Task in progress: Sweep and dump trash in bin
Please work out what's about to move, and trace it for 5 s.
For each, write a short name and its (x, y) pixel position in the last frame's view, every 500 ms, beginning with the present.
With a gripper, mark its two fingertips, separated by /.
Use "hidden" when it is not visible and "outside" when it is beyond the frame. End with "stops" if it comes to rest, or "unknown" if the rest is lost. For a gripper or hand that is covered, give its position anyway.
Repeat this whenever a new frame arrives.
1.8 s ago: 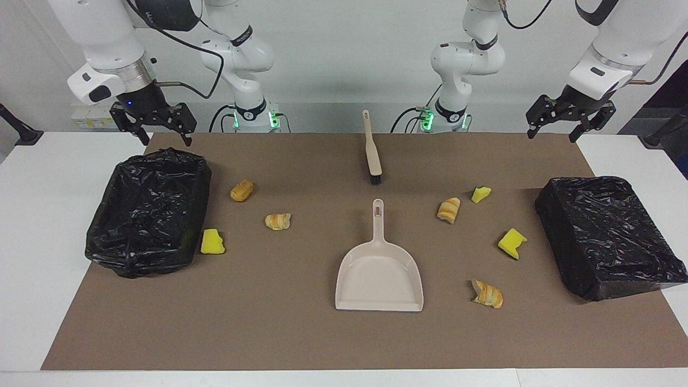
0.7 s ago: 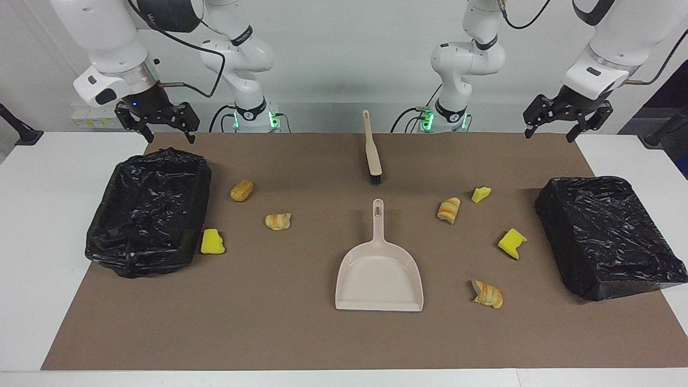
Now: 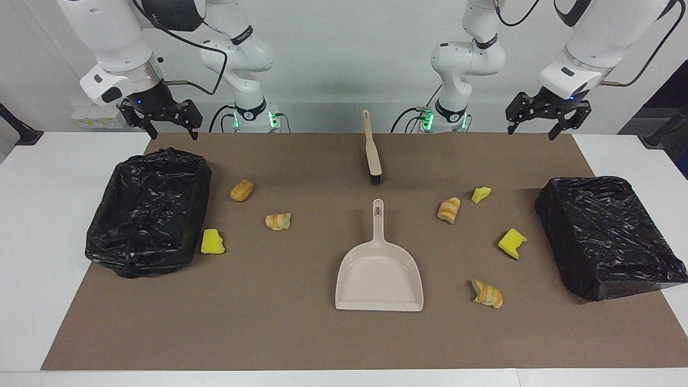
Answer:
beige hand brush: (372, 152) (372, 152) (372, 152) (372, 152) (372, 152) (381, 162) (423, 188) (473, 231) (515, 272) (529, 299) (515, 278)
croissant piece: (487, 293) (487, 293) (487, 293) (487, 293) (487, 293) (487, 293) (487, 293) (487, 293) (487, 293) (487, 293) (477, 275)
robot's left gripper: (513, 132)/(551, 137) (456, 134)/(490, 141) (397, 132)/(427, 137) (360, 133)/(385, 135) (360, 136)/(376, 136) (374, 143)/(381, 143) (418, 164)/(426, 165) (472, 199)/(481, 202) (533, 252)/(542, 257) (549, 283)/(557, 290) (534, 269)/(540, 276)
robot's right gripper: (157, 137)/(195, 138) (158, 137)/(195, 138) (158, 137)/(195, 138) (175, 140)/(213, 137) (236, 167)/(271, 163) (286, 172)/(319, 171) (295, 174)/(328, 172) (331, 171)/(362, 169) (354, 197)/(384, 198) (364, 217)/(390, 219) (373, 219)/(383, 220)

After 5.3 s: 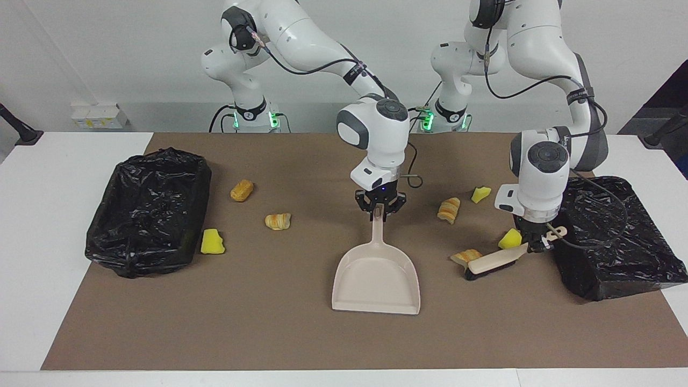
beige hand brush: (506, 256) (490, 224) (513, 206) (528, 195) (513, 194) (474, 203) (460, 200) (463, 187) (452, 191) (439, 194) (427, 202)
beige dustpan: (376, 273) (376, 273) (378, 275) (376, 277) (361, 268) (335, 246) (331, 227) (331, 218) (333, 217) stops
striped bread roll: (448, 210) (448, 210) (448, 210) (448, 210) (447, 210) (443, 212) (437, 214) (435, 215) (435, 217) (434, 219) (418, 222)
croissant piece: (467, 258) (455, 239) (458, 240) (458, 240) (456, 240) (450, 241) (445, 242) stops
small yellow sponge piece: (480, 193) (480, 193) (480, 193) (480, 193) (474, 195) (457, 198) (443, 195) (434, 190) (430, 195) (425, 200) (410, 203)
notched yellow sponge piece: (511, 240) (509, 229) (507, 229) (507, 229) (500, 233) (478, 244) (470, 250) stops
robot's left gripper: (526, 243)/(531, 250) (506, 208)/(512, 214) (517, 180)/(526, 182) (519, 173)/(528, 171) (501, 176)/(508, 174) (457, 190)/(464, 188) (437, 189)/(444, 187) (444, 175)/(450, 171) (431, 165)/(436, 160) (417, 185)/(422, 181) (413, 189)/(419, 187)
robot's right gripper: (371, 220)/(383, 220) (367, 221)/(386, 222) (370, 223)/(380, 224) (359, 228)/(370, 227) (324, 220)/(333, 216) (289, 221)/(294, 213) (286, 216)/(287, 207) stops

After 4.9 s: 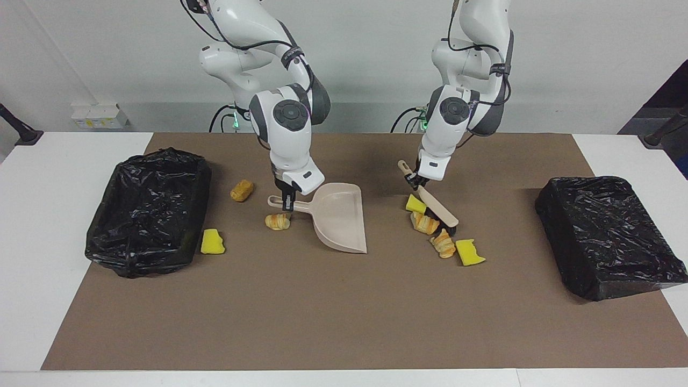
beige hand brush: (432, 202) (408, 200) (370, 185) (398, 196) (440, 215) (499, 240) (509, 250) (475, 245) (417, 226) (369, 205) (368, 190)
striped bread roll: (425, 223) (392, 221) (344, 216) (336, 217) (330, 219) stops
croissant piece: (443, 244) (440, 247) (440, 247) (440, 247) (440, 247) (440, 247) (440, 247) (431, 245) (389, 235) (351, 221) (351, 224)
small yellow sponge piece: (415, 204) (391, 199) (346, 199) (339, 200) (334, 201) stops
notched yellow sponge piece: (469, 252) (469, 252) (469, 252) (469, 252) (469, 252) (469, 252) (469, 252) (455, 245) (400, 223) (355, 203) (354, 201)
robot's left gripper: (414, 190)/(420, 187) (397, 182)/(404, 182) (366, 166)/(373, 167) (368, 155)/(375, 156) (430, 185)/(438, 187) (494, 211)/(503, 213) (504, 222)/(513, 223) (474, 219)/(482, 221) (417, 201)/(425, 202) (365, 183)/(372, 184) (358, 168)/(366, 169)

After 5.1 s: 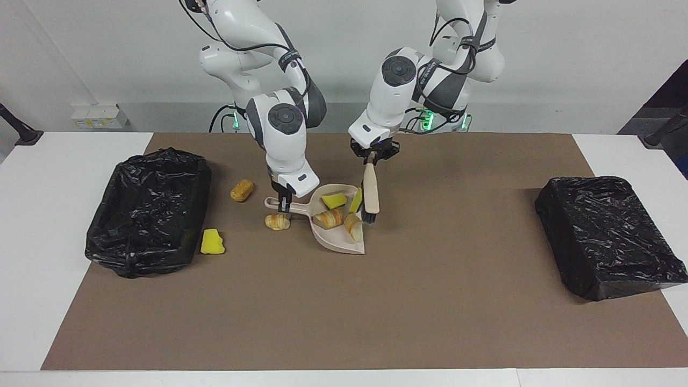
beige hand brush: (371, 187) (383, 181) (396, 199) (378, 198) (354, 190) (359, 185) (366, 166) (380, 150) (381, 146) (377, 147) (375, 149)
beige dustpan: (332, 216) (336, 220) (335, 218) (335, 218) (335, 218) (332, 218) (332, 217) (322, 208) (290, 197) (242, 189) (181, 186)
striped bread roll: (328, 218) (333, 222) (332, 220) (330, 219) (327, 218) (327, 220) (329, 219) (317, 211) (286, 201) (240, 192) (181, 188)
croissant piece: (353, 226) (366, 237) (367, 234) (356, 229) (344, 223) (351, 224) (354, 223) (344, 211) (313, 199) (267, 193) (208, 194)
small yellow sponge piece: (333, 200) (340, 204) (339, 201) (335, 200) (330, 199) (329, 201) (332, 199) (319, 191) (287, 180) (243, 171) (186, 168)
notched yellow sponge piece: (356, 201) (371, 214) (371, 213) (358, 206) (343, 198) (346, 200) (350, 198) (338, 187) (306, 175) (262, 168) (206, 167)
robot's left gripper: (364, 164)/(372, 165) (378, 155)/(386, 156) (388, 174)/(396, 174) (379, 186)/(386, 186) (350, 168)/(357, 169) (352, 164)/(360, 164) (357, 148)/(365, 148) (378, 129)/(386, 128) (370, 129)/(377, 129) (368, 134)/(374, 133) (363, 136)/(379, 135)
robot's right gripper: (286, 213)/(287, 204) (289, 217)/(290, 209) (289, 216)/(290, 208) (289, 215)/(290, 207) (288, 215)/(289, 207) (283, 217)/(284, 208) (283, 217)/(285, 208) (274, 219)/(274, 210) (237, 206)/(238, 196) (189, 194)/(190, 185) (121, 184)/(125, 175)

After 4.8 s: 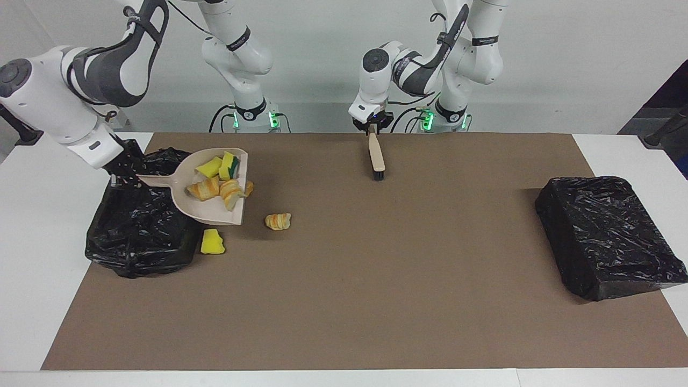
beige dustpan: (204, 186) (136, 187) (124, 188) (103, 178) (117, 172) (169, 186) (228, 205) (278, 221) (326, 235) (363, 239) (382, 246)
striped bread roll: (204, 188) (136, 189) (134, 195) (153, 205) (151, 208) hidden (147, 209) stops
croissant piece: (231, 192) (164, 198) (177, 206) (179, 207) (179, 207) hidden (179, 207) stops
small yellow sponge piece: (209, 168) (143, 169) (141, 173) (159, 188) (158, 189) hidden (157, 189) stops
notched yellow sponge piece: (228, 166) (165, 171) (162, 175) (179, 185) (181, 186) hidden (181, 186) stops
robot's left gripper: (366, 134)/(376, 133) (374, 141)/(401, 141) (438, 132)/(471, 135) (480, 128)/(516, 133) (501, 136)/(539, 141) stops
robot's right gripper: (145, 188)/(148, 178) (73, 177)/(77, 168) (58, 175)/(61, 166) (31, 161)/(35, 151) (40, 146)/(45, 136) (103, 161)/(109, 152) (175, 169)/(184, 161) (242, 175)/(252, 170) (303, 184)/(313, 181) (353, 191)/(363, 190) (374, 199)/(383, 199)

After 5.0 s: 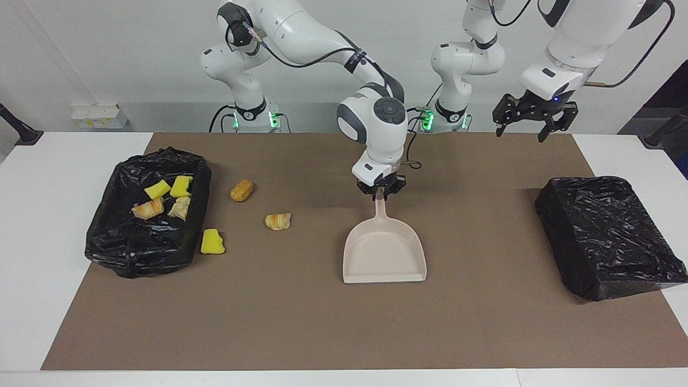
beige hand brush: (374, 148) (374, 148) (374, 148) (374, 148) (374, 148) (374, 148) (374, 148) (371, 151) (340, 164) (286, 185) (258, 196)
beige dustpan: (384, 246) (384, 247) (384, 247) (384, 247) (384, 247) (382, 250) (391, 238) (398, 225) (397, 218) (392, 213) (389, 211)
robot's left gripper: (501, 134)/(540, 139) (499, 135)/(538, 140) (457, 160)/(493, 167) (379, 191)/(410, 195) (369, 203)/(395, 206) (380, 210)/(390, 212) (401, 202)/(411, 205) (430, 196)/(436, 203) (436, 198)/(440, 206) (424, 195)/(426, 204) (424, 196)/(427, 204)
robot's right gripper: (374, 199)/(383, 199) (370, 198)/(390, 197) (359, 170)/(388, 168) (346, 152)/(373, 149) (349, 129)/(374, 126) (356, 125)/(379, 123) (364, 129)/(379, 127) (368, 131)/(375, 130) (343, 129)/(350, 130) (292, 152)/(300, 154) (238, 180)/(246, 181)

